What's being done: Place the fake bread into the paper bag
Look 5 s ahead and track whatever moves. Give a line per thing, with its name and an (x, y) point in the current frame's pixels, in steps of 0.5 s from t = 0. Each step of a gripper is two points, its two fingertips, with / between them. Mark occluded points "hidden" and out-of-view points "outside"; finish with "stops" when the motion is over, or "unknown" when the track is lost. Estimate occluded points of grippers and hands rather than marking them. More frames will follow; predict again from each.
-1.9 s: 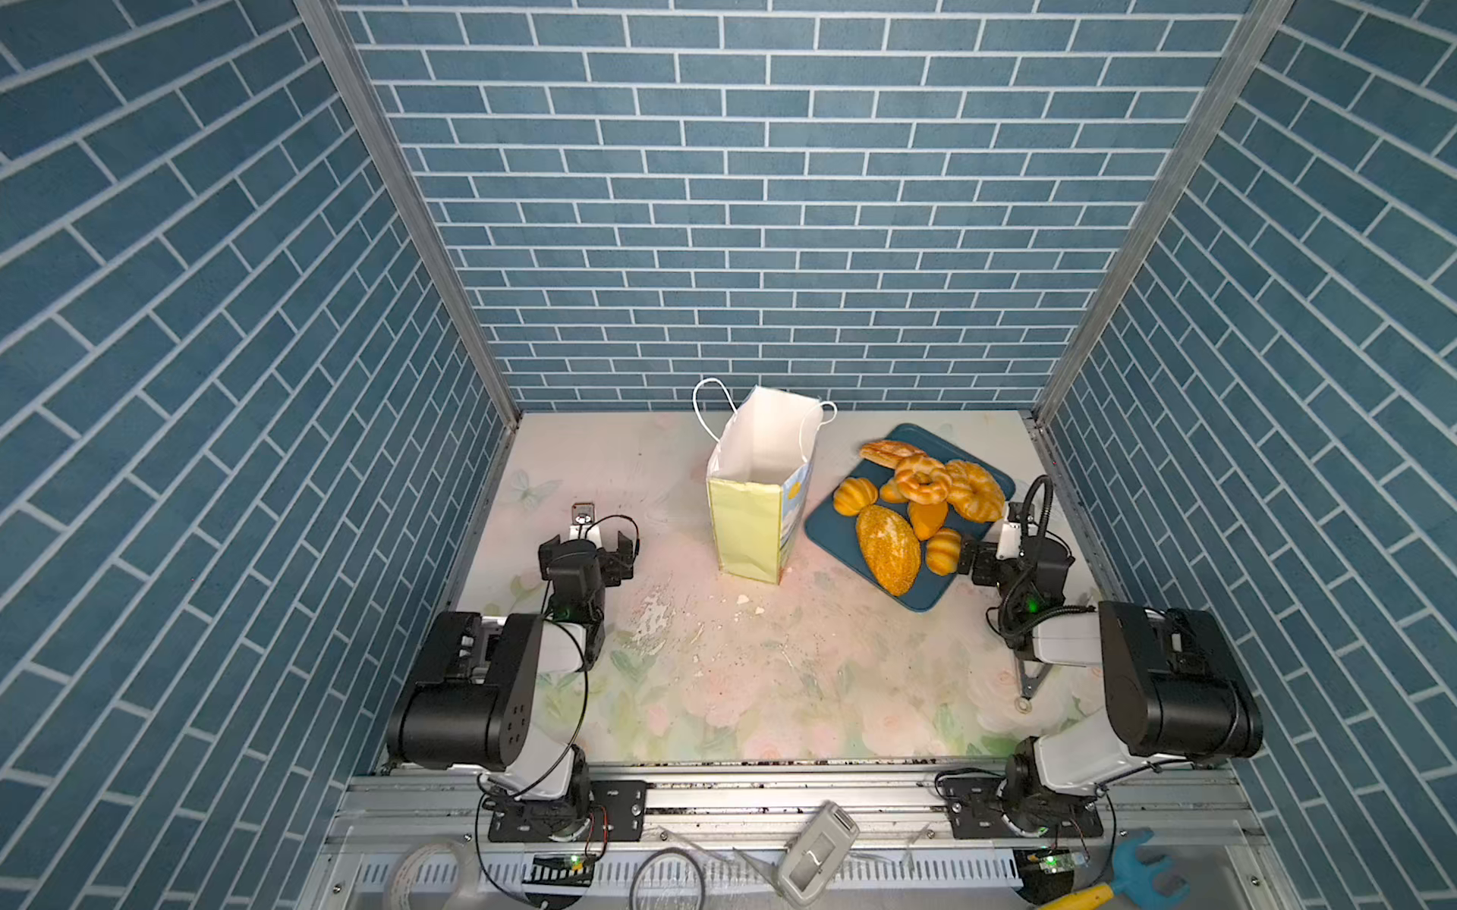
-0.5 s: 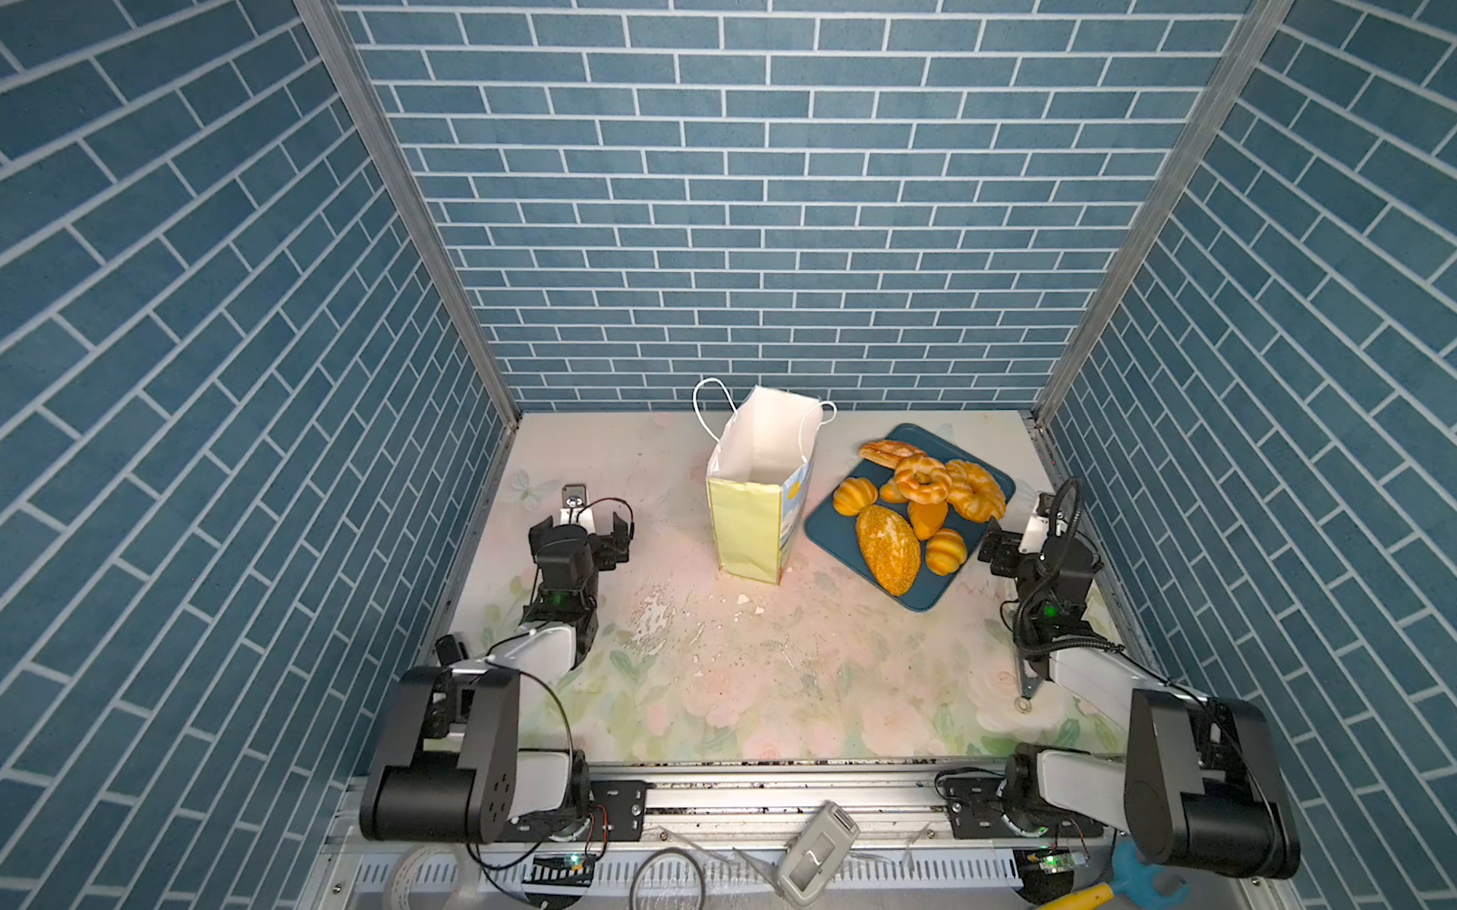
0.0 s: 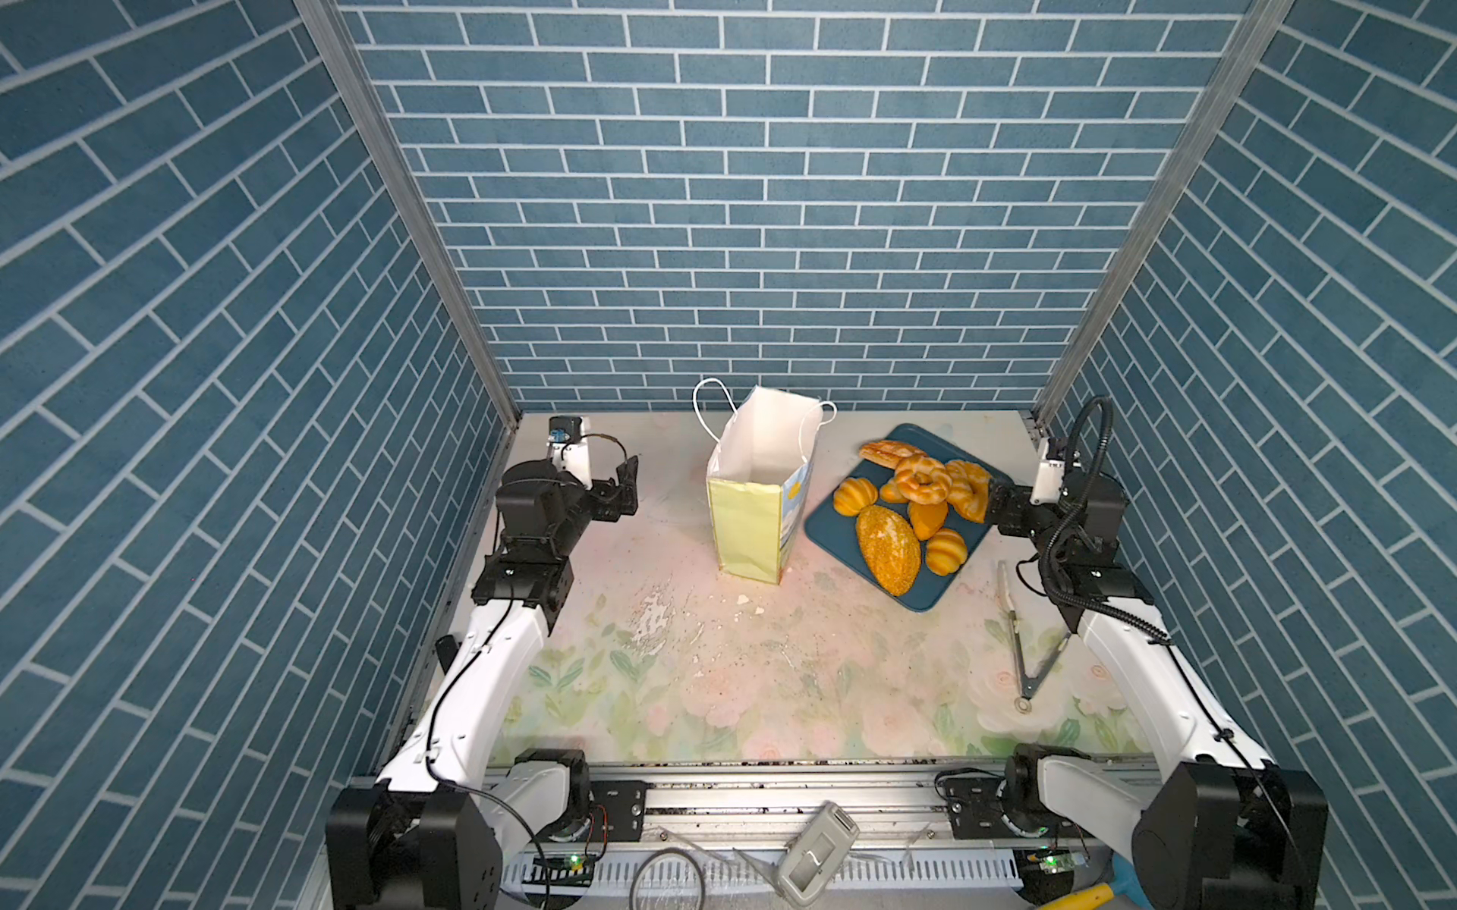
paper bag: (760, 482) (760, 482) (760, 482) (760, 482) (756, 484) (749, 487) (749, 487) (749, 487) (731, 488) (717, 489) (717, 489)
robot's left gripper: (580, 454)/(636, 460) (637, 420)/(687, 434) (677, 415)/(722, 429) (686, 383)/(708, 384) (672, 401)/(676, 400) (653, 413)/(658, 411) (656, 378)/(694, 372) (686, 408)/(690, 407) (658, 416)/(685, 407) (625, 408)/(667, 405) (605, 420)/(653, 421)
robot's right gripper: (991, 482)/(1044, 487) (925, 473)/(971, 469) (871, 477)/(911, 466) (856, 476)/(895, 464) (865, 471)/(906, 462) (869, 471)/(910, 463) (875, 482)/(917, 478) (877, 479)/(916, 479) (877, 474)/(916, 476) (948, 518)/(997, 533) (1003, 636)/(1056, 667)

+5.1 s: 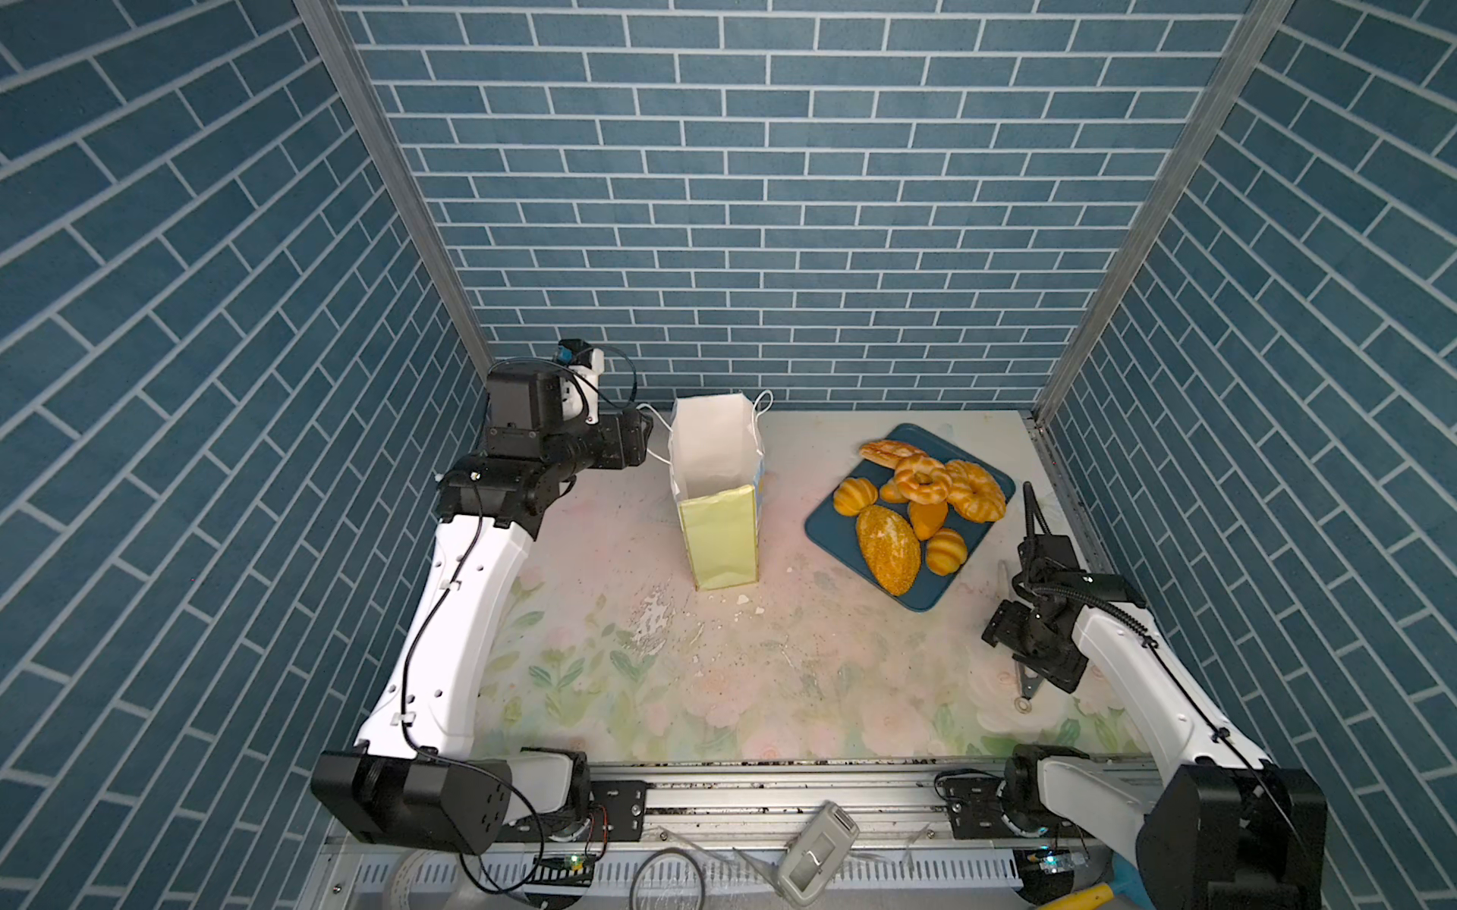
metal tongs with white tips: (1031, 637) (1031, 637) (1025, 621) (1018, 603) (1018, 601) (1018, 601) (1022, 595) (1036, 588) (1040, 570) (1002, 524) (947, 491)
robot's right gripper: (998, 644)/(1049, 676) (998, 640)/(1046, 672) (1000, 644)/(1043, 671) (992, 618)/(1029, 644) (995, 616)/(1035, 647) (995, 619)/(1031, 644) (1004, 619)/(1031, 636) (1017, 624)/(1049, 638) (1030, 604)/(1064, 618) (995, 544)/(1028, 551) (943, 505)/(973, 505)

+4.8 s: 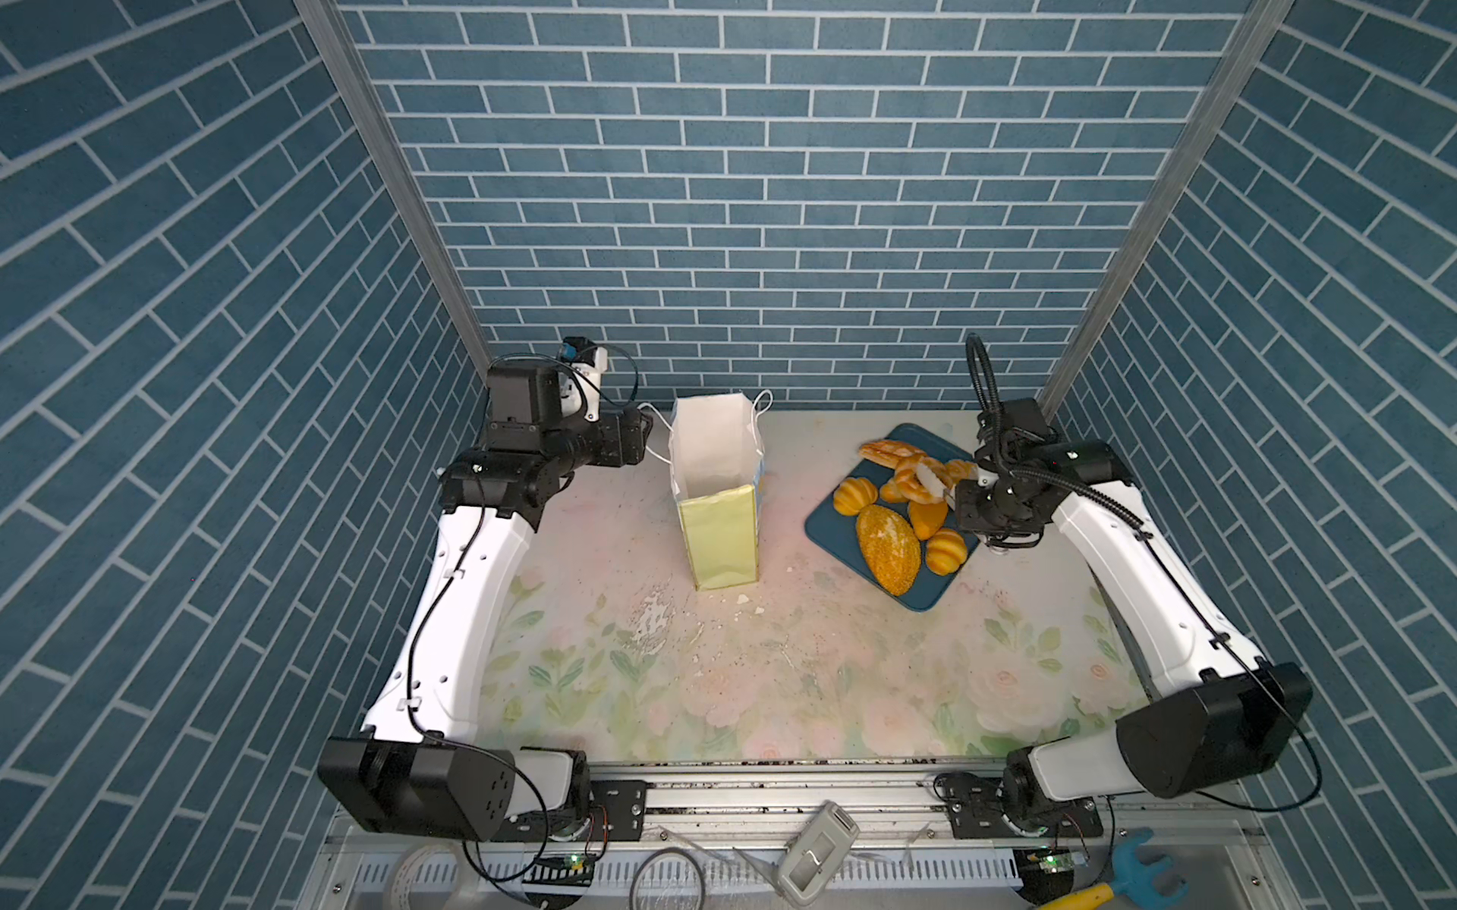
metal tongs with white tips: (958, 500) (933, 480) (929, 489) (929, 497) (927, 502) (931, 497) (938, 483) (925, 454) (862, 420) (788, 428) (757, 460)
round twisted bread: (922, 478) (922, 478) (922, 478) (920, 478) (916, 476) (915, 471) (917, 450) (895, 402) (820, 360) (734, 373) (702, 417)
robot's right gripper: (958, 520)/(990, 521) (933, 497)/(961, 494) (924, 508)/(948, 504) (928, 518)/(948, 510) (933, 526)/(946, 520) (940, 527)/(953, 520) (944, 517)/(959, 512) (939, 487)/(956, 482) (868, 446)/(882, 439) (790, 452)/(802, 442) (767, 489)/(778, 479)

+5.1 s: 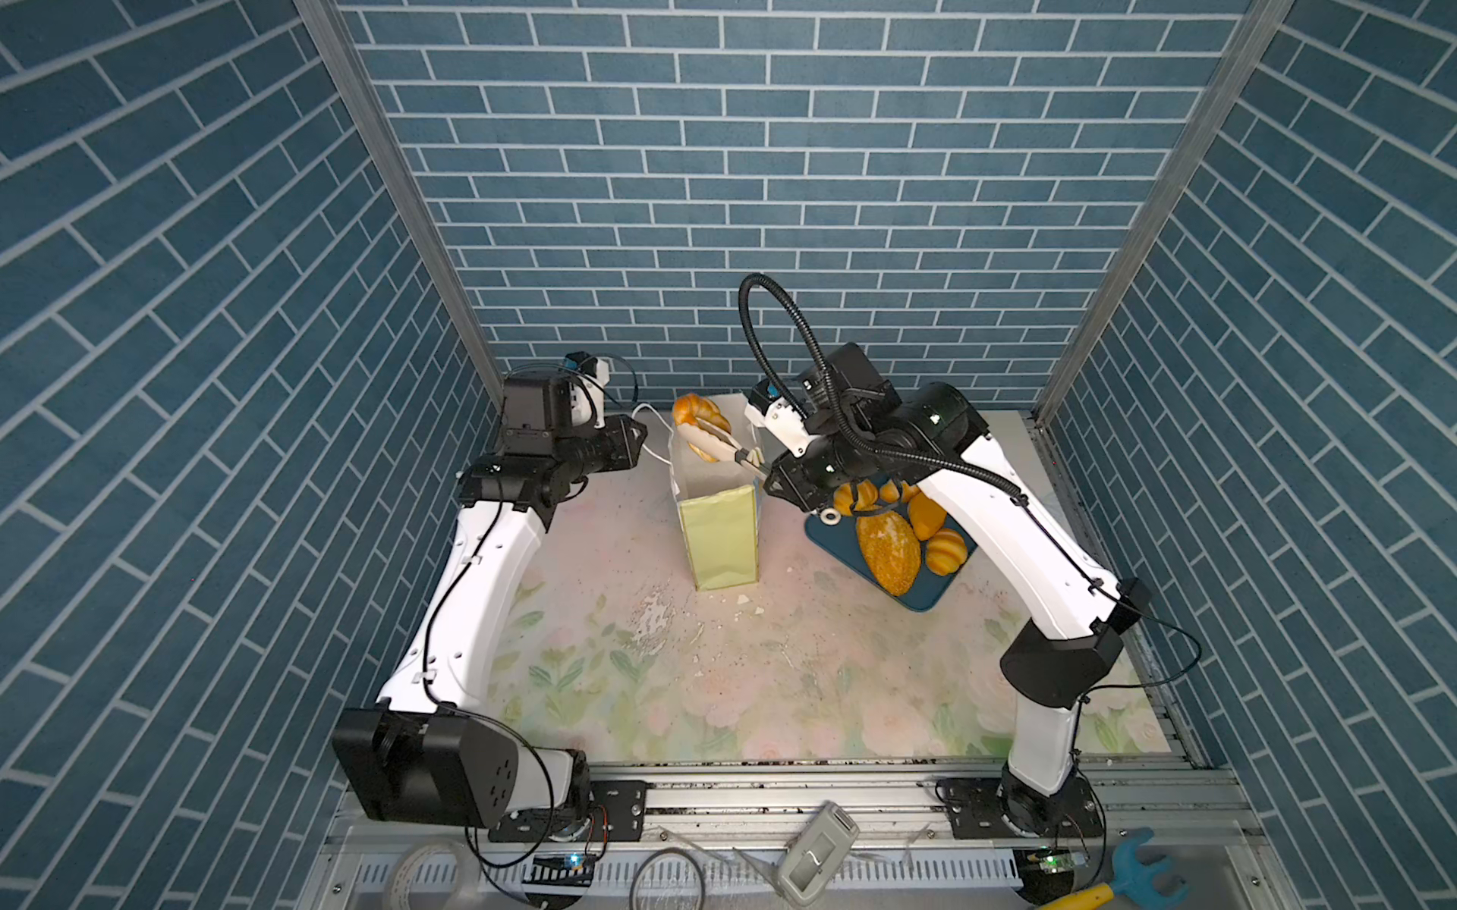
metal tongs with white tips: (756, 464) (762, 474) (773, 446) (833, 450) (910, 465) (913, 463) (914, 459) (915, 455) (913, 450) (915, 452) (915, 439)
round twisted bread: (701, 423) (710, 453) hidden hidden hidden hidden hidden hidden hidden hidden hidden
robot's right gripper: (767, 489)/(778, 480) (768, 499)/(783, 485) (774, 481)/(793, 464) (879, 437)/(903, 424) (917, 482)/(941, 475) (913, 486)/(936, 481) (916, 474)/(937, 461) (924, 478)/(946, 461) (919, 474)/(940, 457) (924, 478)/(938, 466) (922, 462)/(934, 451)

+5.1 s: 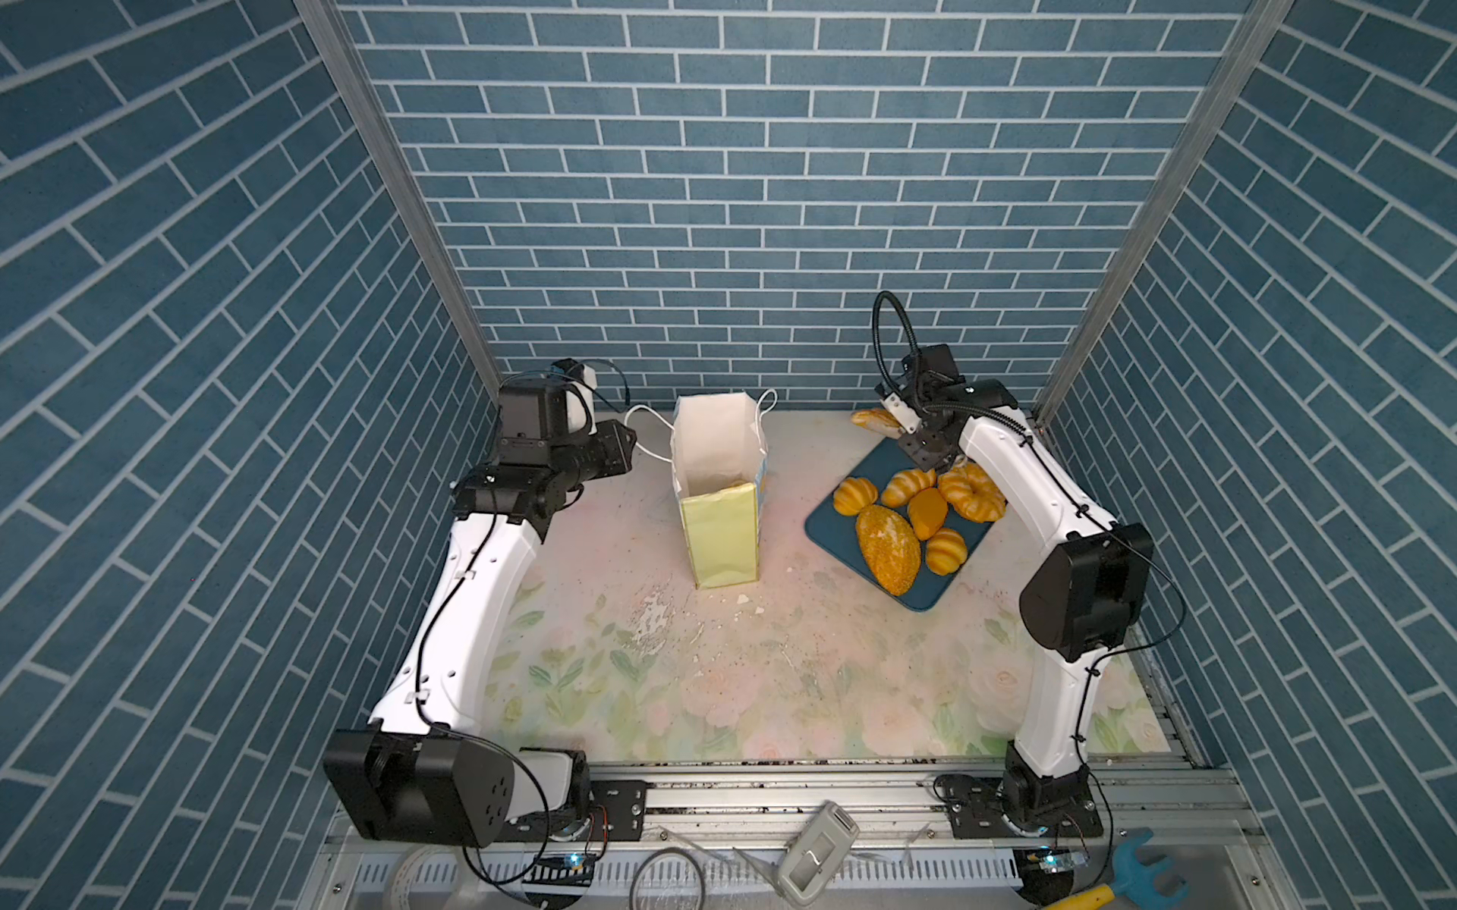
metal tongs with white tips: (915, 435) (920, 416) (856, 418) (793, 420) (760, 455) (768, 479) (774, 466) (807, 422) (895, 416) (938, 485) (929, 518)
small baguette: (883, 423) (879, 380) (805, 381) (731, 382) (703, 425) (719, 470) (717, 489) hidden hidden hidden hidden
robot's right gripper: (923, 450)/(935, 439) (926, 426)/(940, 416) (888, 394)/(904, 386) (800, 424)/(813, 415) (771, 475)/(783, 467) (785, 504)/(800, 496) (786, 489)/(812, 473) (799, 443)/(826, 427) (909, 432)/(940, 423) (943, 512)/(974, 508) (928, 536)/(957, 533)

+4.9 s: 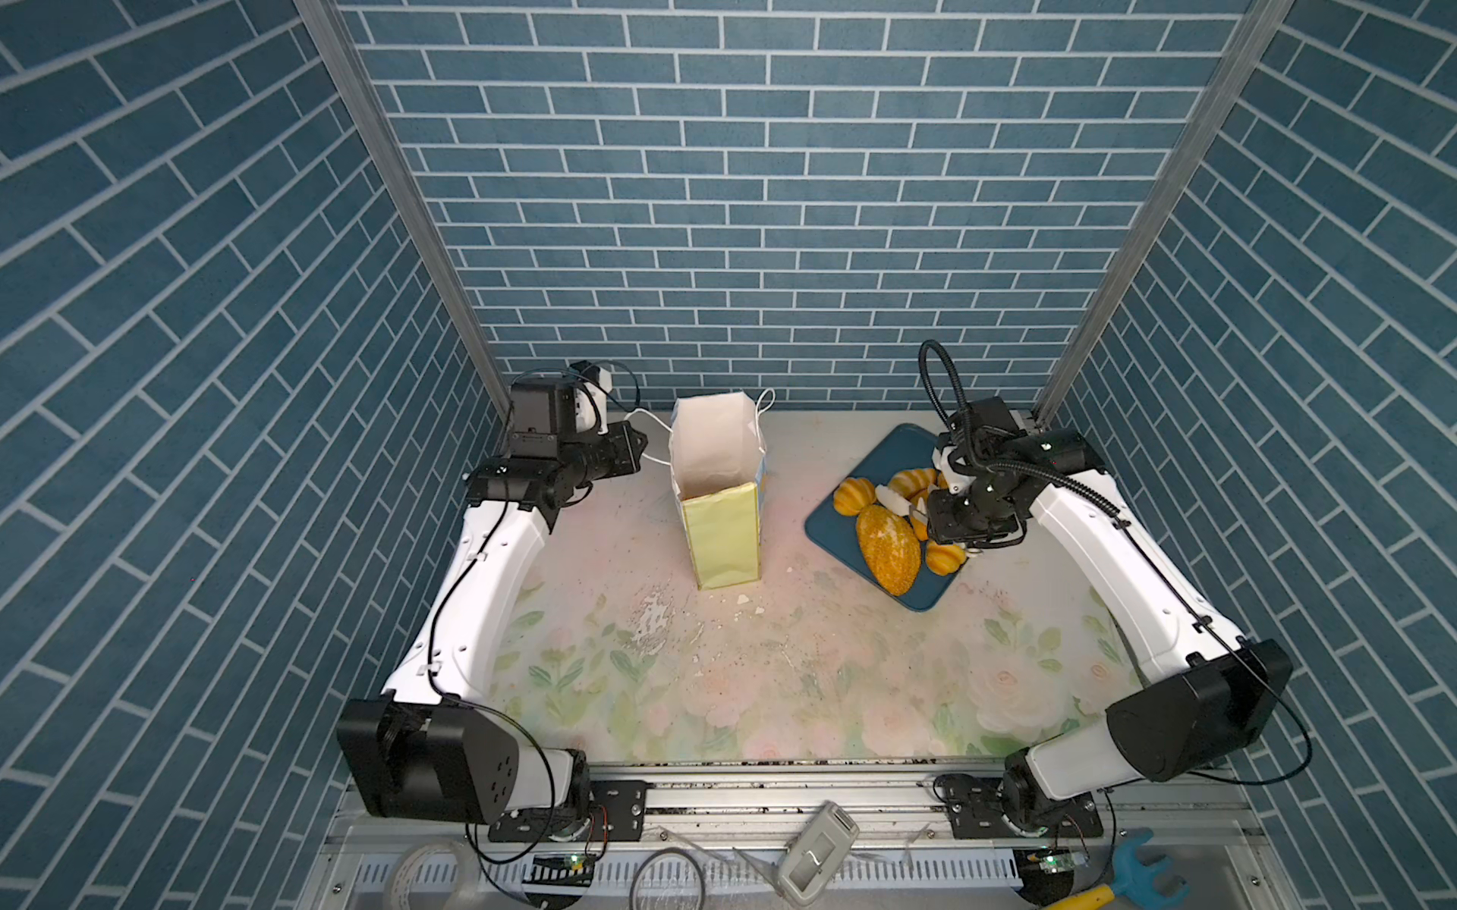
metal tongs with white tips: (929, 514) (929, 545) (919, 555) (914, 557) (913, 559) (913, 560) (907, 562) (900, 552) (901, 516) (904, 477) (906, 438)
large oval bread loaf: (888, 548) (888, 548) (886, 548) (886, 548) (886, 548) (882, 546) (873, 546) (862, 528) (861, 485) (862, 438) (863, 391)
robot's right gripper: (931, 534)/(960, 531) (933, 565)/(963, 562) (916, 579)/(947, 578) (911, 585)/(939, 585) (913, 584)/(937, 584) (914, 580)/(936, 581) (909, 582)/(930, 583) (903, 571)/(924, 571) (905, 556)/(926, 556) (922, 516)/(943, 515) (918, 464)/(941, 462)

